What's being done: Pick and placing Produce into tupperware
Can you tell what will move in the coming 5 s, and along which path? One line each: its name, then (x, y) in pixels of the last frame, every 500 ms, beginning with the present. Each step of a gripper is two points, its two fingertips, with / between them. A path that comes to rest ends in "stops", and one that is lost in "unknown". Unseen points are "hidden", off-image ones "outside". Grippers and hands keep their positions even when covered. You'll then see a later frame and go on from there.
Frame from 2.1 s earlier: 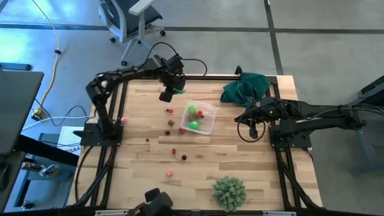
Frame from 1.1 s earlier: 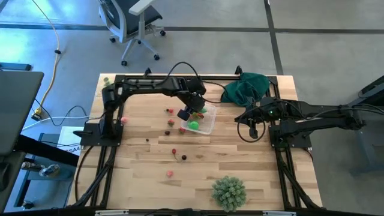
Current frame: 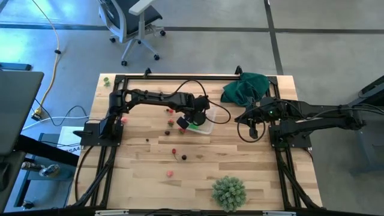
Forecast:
robot's left gripper: (199, 114)/(195, 117) (200, 113)/(195, 118) (198, 109)/(192, 115) (183, 104)/(180, 110) (172, 103)/(172, 108) (173, 105)/(172, 111) (173, 107)/(172, 114) (173, 106)/(172, 113) (173, 108)/(172, 115) stops

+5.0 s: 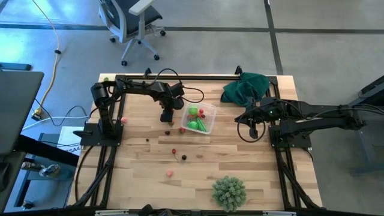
robot's left gripper: (172, 109)/(171, 113) (172, 110)/(171, 113) (179, 104)/(178, 107) (195, 98)/(193, 102) (203, 107)/(201, 111) (206, 114)/(203, 117) (205, 116)/(203, 120) (206, 116)/(203, 120) (205, 115)/(201, 121) (191, 111)/(187, 117) (179, 102)/(177, 107)

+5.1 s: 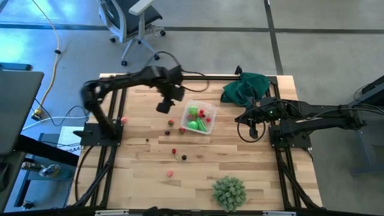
dark blueberry: hidden (167, 110) (167, 110) (167, 110) (167, 110) (167, 110) (167, 110) (167, 110) (169, 109) (173, 106) (177, 104)
robot's left gripper: (177, 101)/(175, 106) (167, 101)/(166, 107) (167, 105)/(166, 110) (168, 106)/(167, 111) (168, 107)/(168, 112) (168, 108)/(168, 112) (168, 108)/(168, 113) (169, 109)/(169, 113) (169, 110)/(169, 112) (169, 110)/(169, 112) (177, 104)/(177, 106)

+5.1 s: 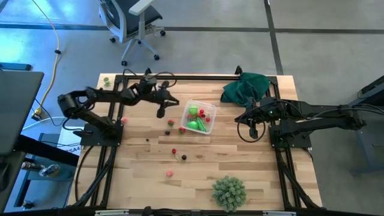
dark blueberry: (178, 103) hidden hidden hidden hidden (208, 113) stops
robot's left gripper: (179, 102)/(179, 104) (196, 102)/(196, 104) (203, 114)/(202, 115) (202, 114)/(202, 115) (202, 113)/(200, 117) (200, 113)/(197, 117) (179, 113)/(176, 116) (167, 111)/(164, 113) (171, 114)/(168, 116) (170, 117)/(167, 119) (175, 119)/(167, 123)

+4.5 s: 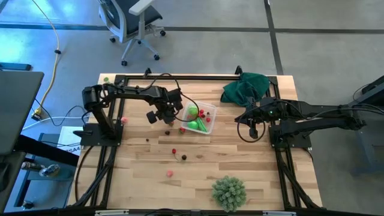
robot's left gripper: (170, 117)/(167, 119) (175, 119)/(167, 123) (175, 120)/(168, 124) (174, 121)/(167, 125) (175, 123)/(167, 126) (176, 122)/(169, 126) (175, 124)/(170, 126) (175, 123)/(171, 126) (175, 123)/(171, 126) (175, 120)/(171, 123) (190, 105)/(187, 110)

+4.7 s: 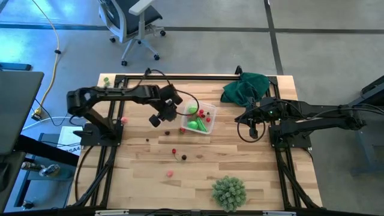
robot's left gripper: (176, 116)/(173, 119) (196, 105)/(193, 110) (205, 109)/(203, 114) (206, 111)/(204, 115) (205, 111)/(202, 116) (204, 111)/(202, 116) (205, 111)/(202, 118) (203, 111)/(200, 117) (182, 113)/(180, 117) (166, 123)/(164, 127) (166, 125)/(164, 129)

